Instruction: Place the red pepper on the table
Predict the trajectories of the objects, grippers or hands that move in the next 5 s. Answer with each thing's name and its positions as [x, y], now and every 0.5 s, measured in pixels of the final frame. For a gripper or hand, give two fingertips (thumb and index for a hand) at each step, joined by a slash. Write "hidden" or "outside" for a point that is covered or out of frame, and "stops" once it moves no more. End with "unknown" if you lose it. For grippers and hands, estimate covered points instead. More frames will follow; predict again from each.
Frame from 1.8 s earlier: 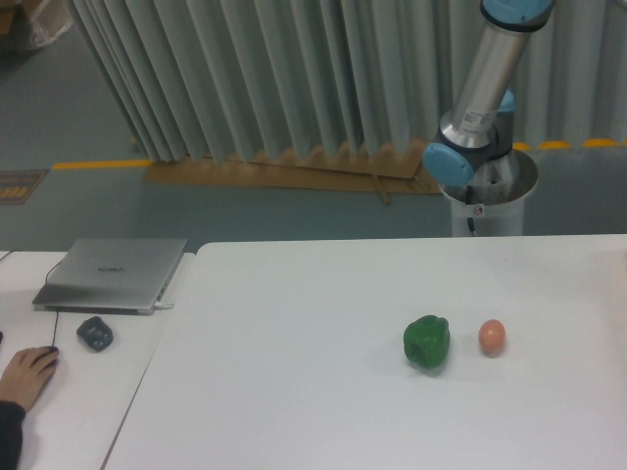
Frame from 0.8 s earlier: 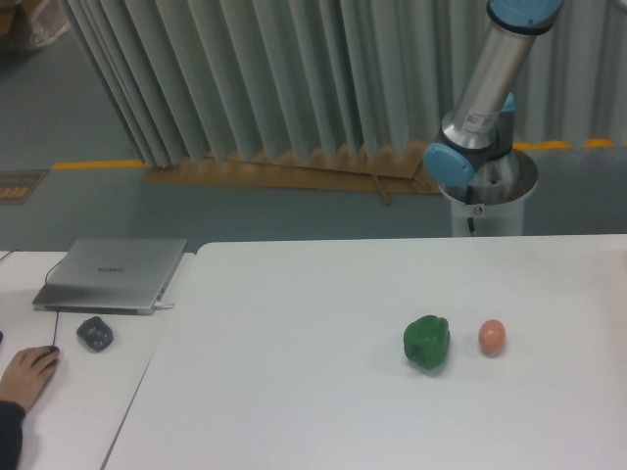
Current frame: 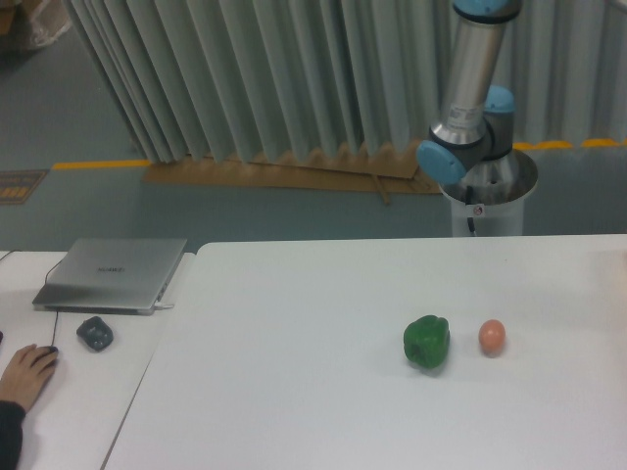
red pepper: hidden [604, 292] [512, 342] [499, 353] [518, 352] stops
brown egg: [492, 337] [492, 337] [492, 337] hidden [505, 311] [506, 316] [513, 312] [517, 314] [529, 319] [544, 319] [546, 319]
human hand: [15, 359]/[35, 345] [11, 361]/[28, 350] [11, 361]/[30, 349] [12, 361]/[34, 346] [7, 361]/[25, 346] [1, 359]/[15, 355] outside outside outside outside outside
gripper: outside outside [509, 358]/[495, 353] [513, 377]/[487, 368] [534, 366]/[483, 353] [548, 354]/[494, 343] [574, 356]/[517, 347] [609, 356]/[547, 350] [611, 360]/[548, 354] stops

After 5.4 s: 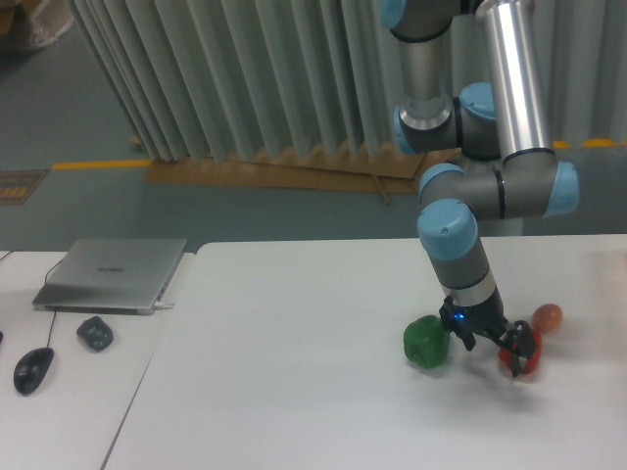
brown egg: [547, 318] [530, 307] [533, 309] [540, 314] [542, 316] [537, 311] [530, 306] [533, 308] stops

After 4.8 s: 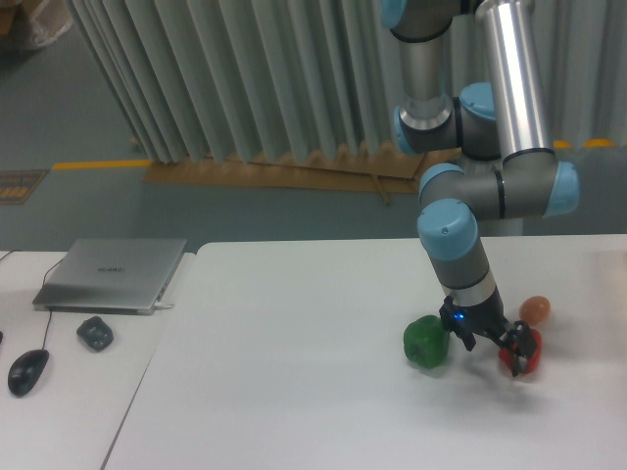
gripper: [620, 352]/[555, 348] [625, 349]/[559, 345] outside/[571, 345] outside/[577, 345] outside/[580, 344] outside/[579, 344] outside/[579, 344] outside/[588, 346] outside/[602, 340] stops

